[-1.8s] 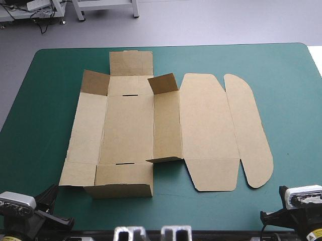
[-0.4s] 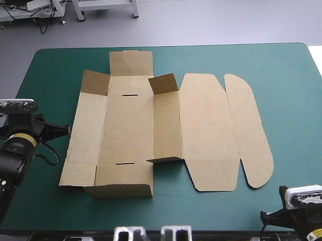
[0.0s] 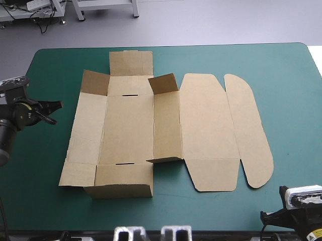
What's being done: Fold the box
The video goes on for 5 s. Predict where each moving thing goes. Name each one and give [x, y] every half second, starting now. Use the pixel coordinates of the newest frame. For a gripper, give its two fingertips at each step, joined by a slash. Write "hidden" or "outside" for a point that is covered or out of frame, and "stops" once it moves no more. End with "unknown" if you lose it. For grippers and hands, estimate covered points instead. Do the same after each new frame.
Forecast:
brown cardboard box: [165, 129] [165, 129] [165, 129] [165, 129] [165, 129] [161, 126] [160, 123] [174, 122] [182, 136] [185, 149] [181, 158]
left gripper: [37, 103]/[40, 105] [50, 127]/[51, 130] [61, 119]/[61, 124] [76, 127]/[72, 132] [91, 135]/[83, 139] [91, 132]/[84, 135] [88, 114]/[86, 115] [106, 76]/[105, 75] [131, 68]/[130, 66] [150, 84]/[150, 81] [160, 98]/[159, 94]
right gripper: [281, 187]/[284, 186] [281, 187]/[284, 186] [281, 187]/[284, 186] [281, 187]/[284, 186] [281, 187]/[285, 186] [281, 187]/[285, 186] [281, 187]/[284, 186] [281, 187]/[284, 186] [282, 186]/[286, 185] [291, 167]/[295, 165] [292, 125]/[295, 123]

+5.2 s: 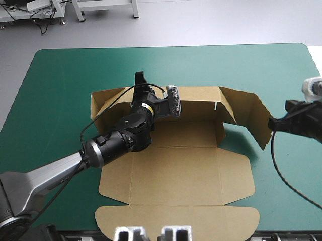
left gripper: [163, 101]/[162, 97] [165, 101]/[164, 97] [165, 100]/[164, 97] [165, 100]/[164, 97] [167, 101]/[166, 97] [169, 99]/[168, 95] [169, 99]/[168, 95] [169, 98]/[168, 95] [169, 97]/[168, 94] [169, 98]/[168, 93] [169, 104]/[168, 93]
right gripper: [286, 104]/[288, 101] [269, 68]/[272, 65] [244, 79]/[244, 75] [236, 96]/[236, 93] [229, 115]/[229, 112] [224, 123]/[226, 121] [221, 136]/[230, 130] [215, 129]/[224, 124] [213, 120]/[222, 116] [218, 112]/[224, 110] [218, 109]/[224, 108]

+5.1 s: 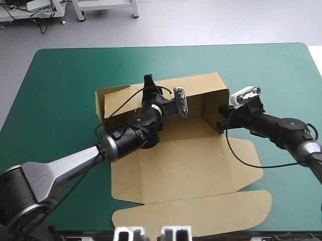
brown cardboard box: [181, 154] [182, 154] [192, 157] [192, 158] [190, 152] [188, 149] [184, 146] stops
left gripper: [170, 105]/[168, 92] [174, 113]/[171, 97] [188, 115]/[180, 90] [134, 83]/[112, 62] [55, 69]/[29, 66] [50, 110]/[42, 106] [54, 131]/[52, 128] [55, 130]/[54, 128] [61, 123]/[60, 120] [67, 116]/[66, 113] [61, 111]/[60, 108]
right gripper: [218, 109]/[223, 108] [218, 109]/[223, 108] [220, 109]/[225, 108] [221, 110]/[226, 109] [226, 101]/[231, 101] [221, 94]/[227, 95] [215, 87]/[224, 87] [212, 87]/[222, 86] [210, 92]/[218, 92] [207, 98]/[214, 97] [209, 96]/[214, 95]

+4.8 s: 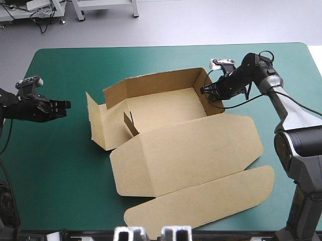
brown cardboard box: [184, 148] [179, 141] [171, 124] [170, 121] [171, 117] [173, 111] [175, 102] [179, 97] [178, 95] [189, 93] [193, 99]
left gripper: [66, 114]/[65, 111] [53, 105]/[52, 101] [66, 91]/[65, 88] [78, 82]/[76, 78] [86, 77]/[84, 74] [91, 75]/[89, 72] [98, 68]/[97, 65] [105, 64]/[103, 60] [113, 70]/[111, 63] [72, 44]/[68, 37] [69, 52]/[65, 46]
right gripper: [208, 98]/[213, 98] [211, 90]/[215, 89] [221, 73]/[225, 73] [223, 70]/[228, 69] [225, 66]/[229, 66] [227, 62]/[231, 61] [231, 56]/[235, 55] [234, 51]/[238, 50] [234, 50]/[238, 49] [248, 47]/[253, 47] [260, 47]/[266, 47]

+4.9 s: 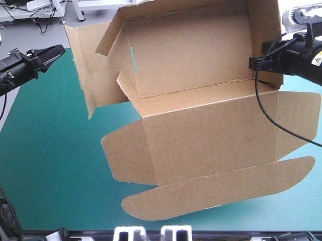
brown cardboard box: [194, 99] [187, 99] [186, 99] [187, 100] [188, 100] [187, 99] [182, 101] [175, 112] [170, 135] [164, 149] [162, 155]
left gripper: [65, 51]/[62, 45] [95, 60]/[93, 54] [102, 61]/[100, 56] [110, 64]/[108, 58] [115, 65]/[113, 58] [115, 64]/[113, 57] [115, 68]/[113, 61] [114, 79]/[110, 77] [113, 87]/[105, 90] [119, 98]/[111, 99] [127, 100]/[121, 101]
right gripper: [261, 47]/[267, 47] [253, 47]/[259, 46] [248, 48]/[253, 48] [244, 49]/[249, 48] [243, 49]/[248, 48] [240, 49]/[245, 49] [231, 51]/[236, 51] [215, 60]/[220, 60] [205, 77]/[210, 77] [202, 91]/[207, 91] [201, 102]/[205, 102]

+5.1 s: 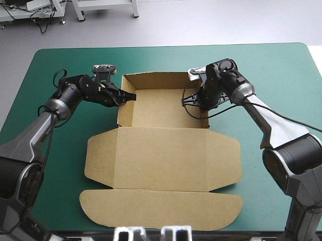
brown cardboard box: [162, 156] [163, 153] [166, 153] [167, 153] [167, 153] [167, 153] [169, 154] [204, 154] [239, 154] [265, 154] [265, 154]
left gripper: [128, 100]/[122, 101] [132, 100]/[126, 101] [135, 108]/[120, 106] [132, 98]/[114, 95] [120, 76]/[102, 79] [80, 107]/[62, 103] [70, 163]/[42, 154] [60, 167]/[32, 158] [50, 171]/[21, 163] [46, 174]/[17, 167] [60, 177]/[31, 169]
right gripper: [201, 103]/[205, 103] [199, 105]/[204, 105] [196, 99]/[207, 98] [197, 98]/[209, 96] [197, 90]/[211, 88] [197, 94]/[209, 92] [200, 97]/[205, 96] [240, 99]/[248, 99] [281, 101]/[291, 101] [309, 102]/[321, 102] [304, 99]/[319, 98]

